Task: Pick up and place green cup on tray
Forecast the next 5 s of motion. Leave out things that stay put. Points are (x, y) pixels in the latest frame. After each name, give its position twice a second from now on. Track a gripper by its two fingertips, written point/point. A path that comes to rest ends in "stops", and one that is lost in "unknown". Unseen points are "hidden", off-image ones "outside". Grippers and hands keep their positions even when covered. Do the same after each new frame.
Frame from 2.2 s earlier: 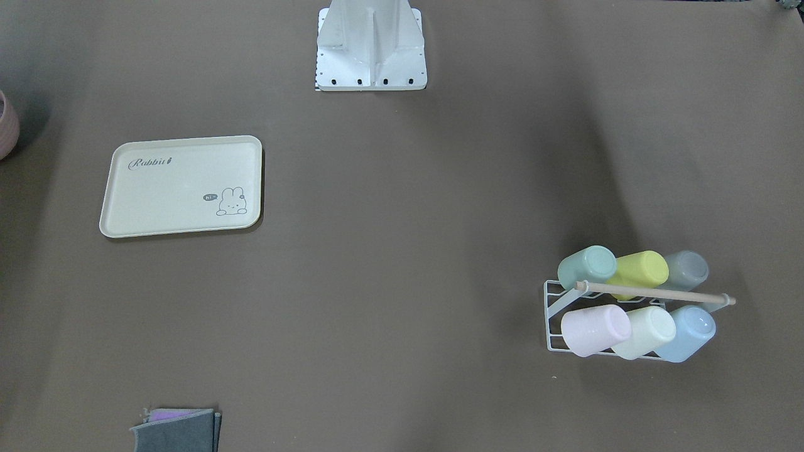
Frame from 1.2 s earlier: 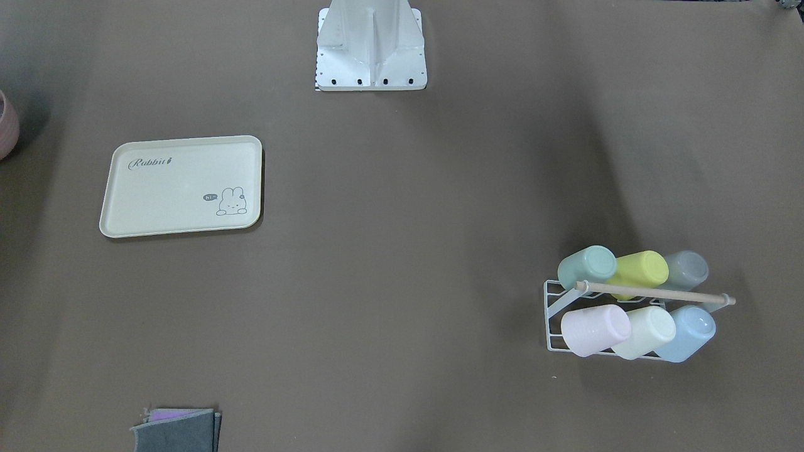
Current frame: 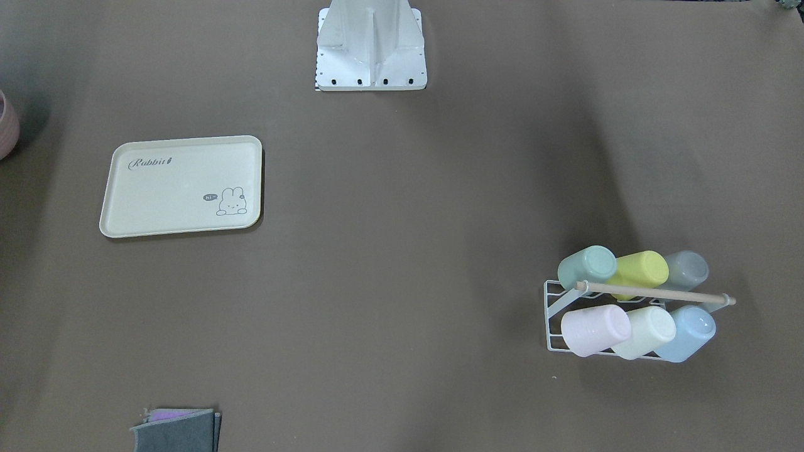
robot's left gripper: outside outside outside outside/(773, 171) (670, 163)/(615, 153) (606, 168)/(559, 145) (577, 185)/(556, 163) (571, 208)/(579, 191) (572, 225)/(599, 207) (563, 239)/(598, 219) (566, 248)/(602, 227)
robot's right gripper: outside outside outside outside (71, 181)/(30, 189) (98, 180)/(59, 188) (118, 177)/(80, 185) (126, 175)/(93, 182) (121, 178)/(93, 184) (122, 180)/(97, 186) (123, 180)/(101, 185)

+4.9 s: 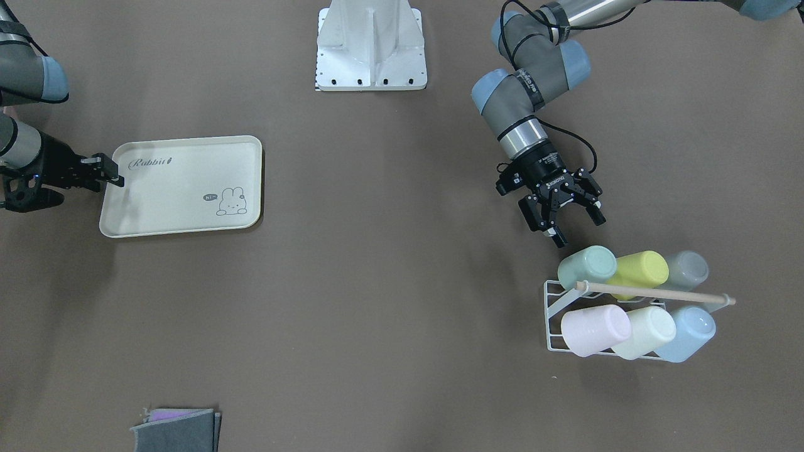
green cup: (587, 267) (587, 267) (587, 267) (587, 267) (589, 267) (590, 266) (594, 267) (599, 267) (600, 262) (599, 253) (598, 244)
white rabbit tray: (182, 186) (182, 186) (186, 185) (195, 186) (218, 193) (242, 200) (292, 205) (349, 211) (375, 211) (381, 207) (387, 203)
robot's left gripper: (565, 247)/(601, 226) (565, 255)/(601, 234) (563, 266)/(599, 244) (570, 277)/(606, 255) (574, 281)/(611, 259) (575, 282)/(612, 260) (583, 283)/(612, 267) (589, 282)/(617, 266) (591, 278)/(620, 263) (588, 272)/(619, 257) (588, 259)/(620, 244)
robot's right gripper: (123, 180)/(101, 185) (121, 181)/(99, 186) (119, 183)/(105, 186) (118, 185)/(117, 185) (127, 183)/(126, 183) (160, 194)/(158, 195) (226, 205)/(224, 205) (281, 203)/(279, 203) (309, 203)/(308, 203) (317, 195)/(315, 196) (314, 196)/(312, 196)

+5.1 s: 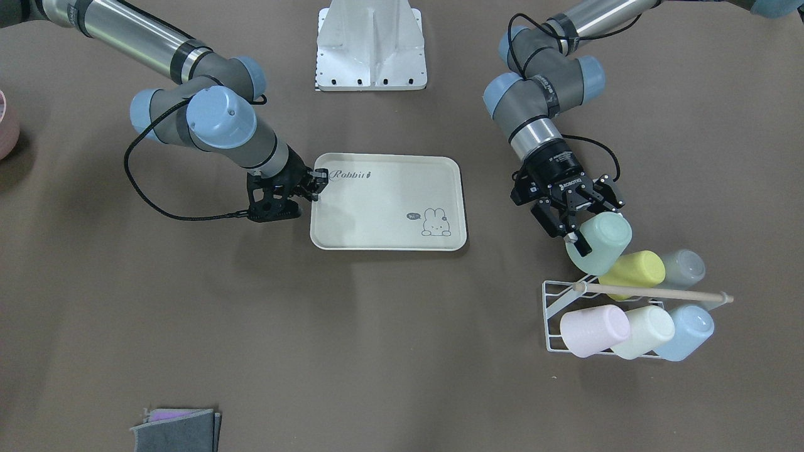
green cup: (598, 242) (575, 240) (551, 239) (521, 235) (472, 229) (407, 201) (388, 193) (384, 193) stops
robot's left gripper: (588, 255)/(622, 241) (598, 228)/(633, 219) (573, 241)/(600, 241) (513, 248)/(513, 243) (451, 244)/(438, 228) (403, 219)/(389, 194) (389, 207)/(376, 179) (387, 209)/(373, 181) (386, 212)/(372, 185) stops
robot's right gripper: (314, 196)/(312, 196) (313, 197)/(312, 197) (323, 195)/(300, 198) (315, 205)/(274, 210) (235, 240)/(190, 247) (136, 265)/(83, 270) (22, 250)/outside outside outside stops

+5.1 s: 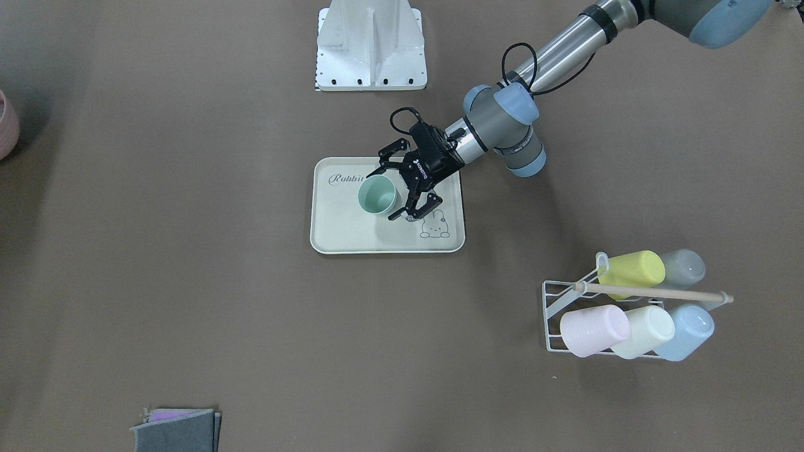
robot's left gripper: (385, 215)/(367, 182) (387, 216)/(368, 179) (391, 210)/(371, 172) (377, 197)/(354, 156) (352, 180)/(323, 139) (435, 241)/(388, 207) (624, 278)/(556, 257) (769, 262)/(707, 256) outside/(783, 238) outside outside

